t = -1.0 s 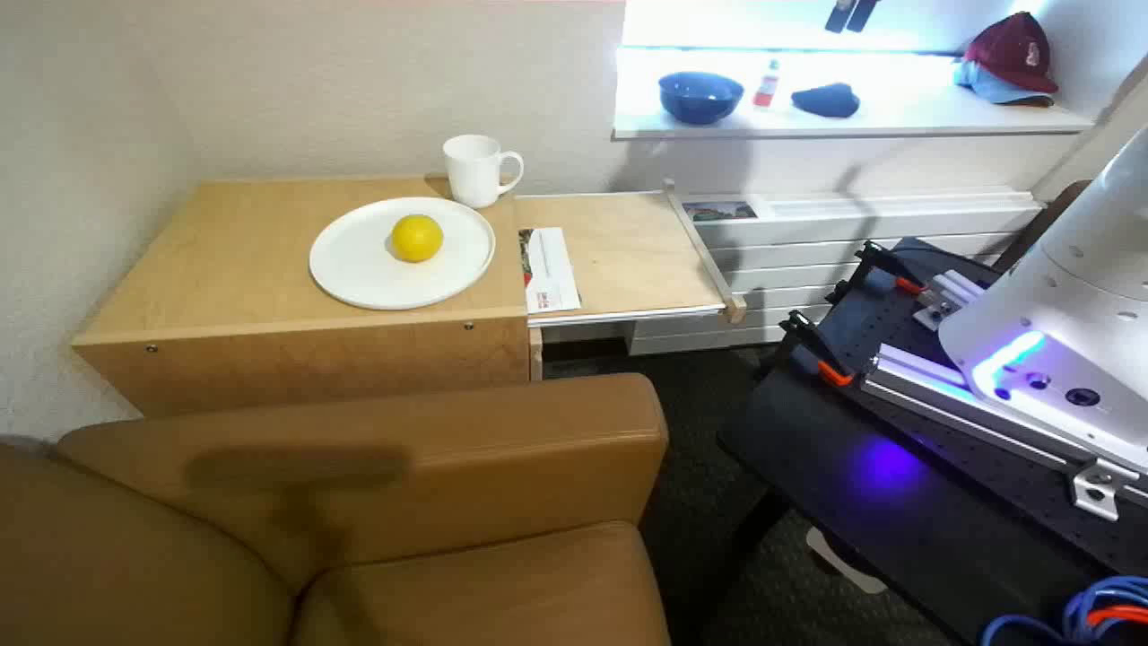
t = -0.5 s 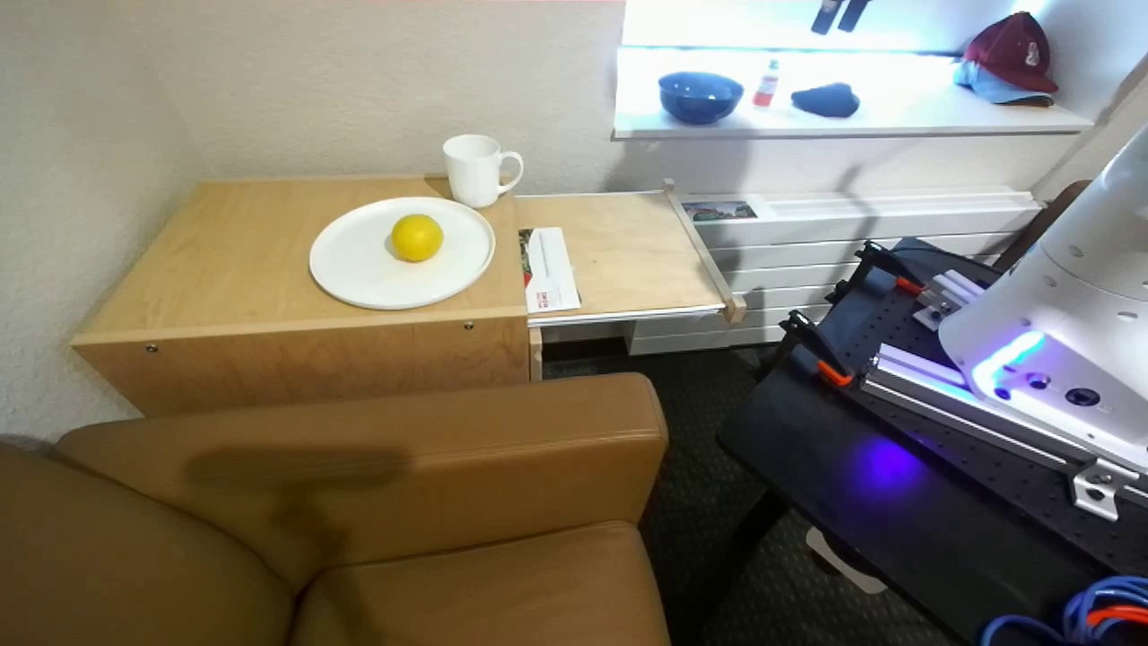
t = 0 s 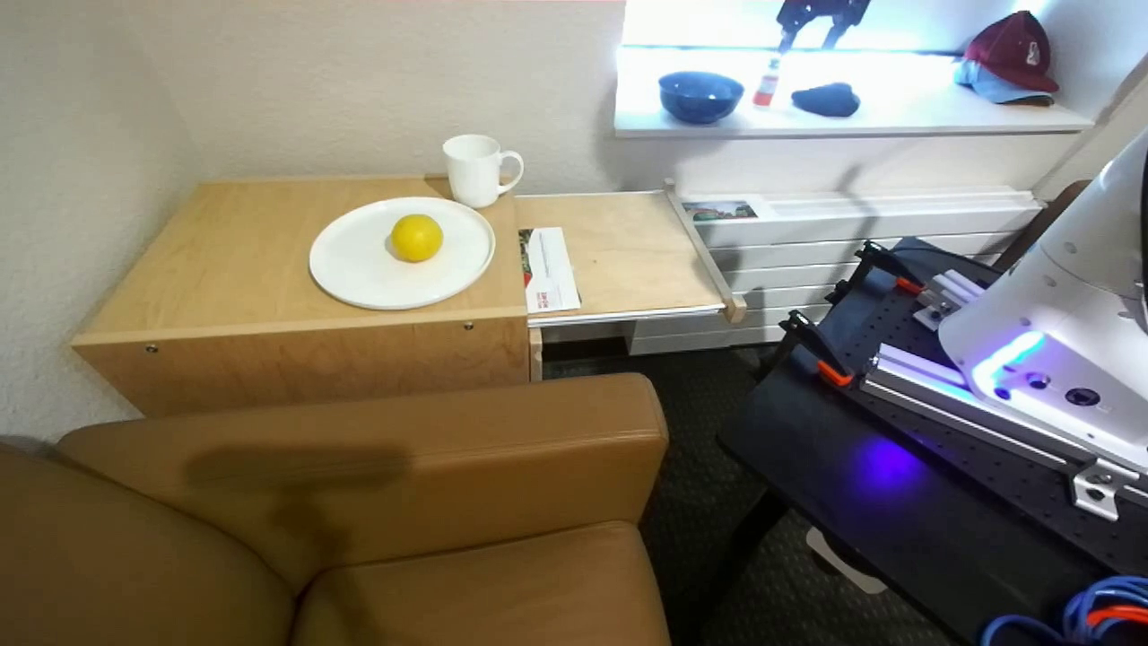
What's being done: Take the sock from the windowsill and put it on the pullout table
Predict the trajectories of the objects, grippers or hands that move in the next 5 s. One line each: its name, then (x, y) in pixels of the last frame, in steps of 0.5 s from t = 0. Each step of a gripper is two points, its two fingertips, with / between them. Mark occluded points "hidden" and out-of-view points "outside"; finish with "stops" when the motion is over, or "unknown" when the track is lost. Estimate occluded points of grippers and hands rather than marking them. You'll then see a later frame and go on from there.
dark sock: (825, 101) (825, 101) (825, 101) (825, 101) (825, 101) (825, 101) (825, 101) (849, 91) (915, 32) hidden hidden
black robot gripper: (784, 50)/(827, 47) (819, 26)/(866, 30) (807, 18)/(857, 29) (812, 34)/(854, 50) (816, 49)/(851, 72) (815, 70)/(839, 88) (811, 95)/(822, 101) (837, 87)/(844, 92) (908, 20)/(915, 25) outside outside

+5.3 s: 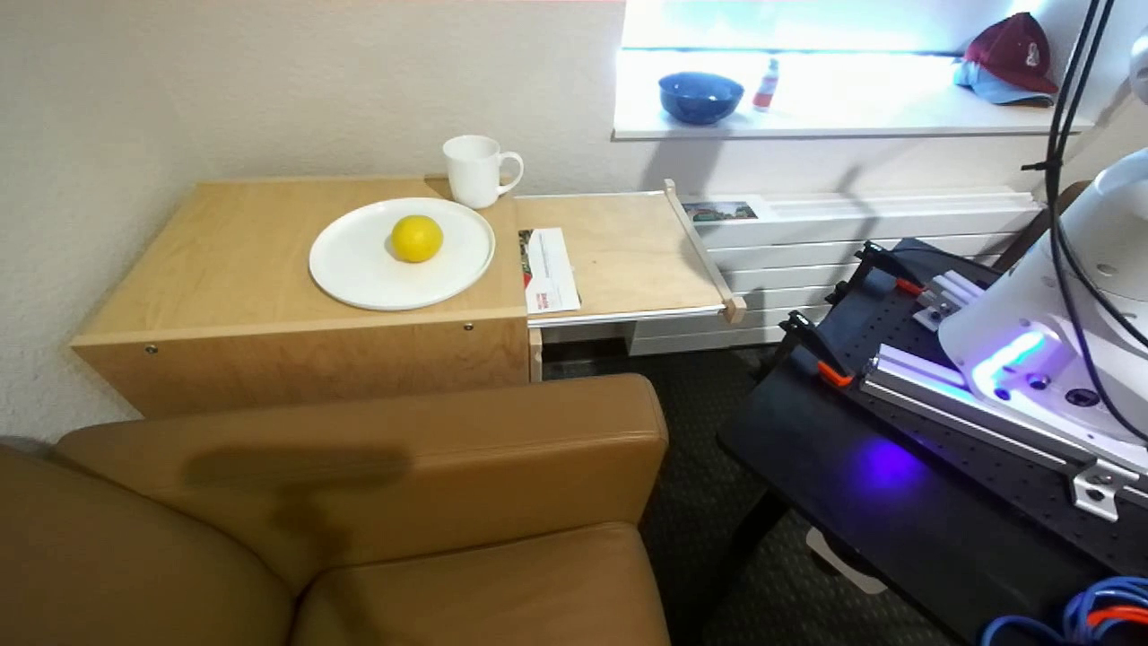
dark sock: hidden hidden hidden hidden (789, 10) (749, 56) (729, 83) (692, 139) (673, 169) (663, 195) (648, 237)
black robot gripper: outside outside outside outside outside (780, 20)/(783, 28) (762, 41)/(765, 50) (720, 101)/(724, 110) (698, 133)/(702, 142) (687, 165)/(691, 174) (669, 215)/(674, 225)

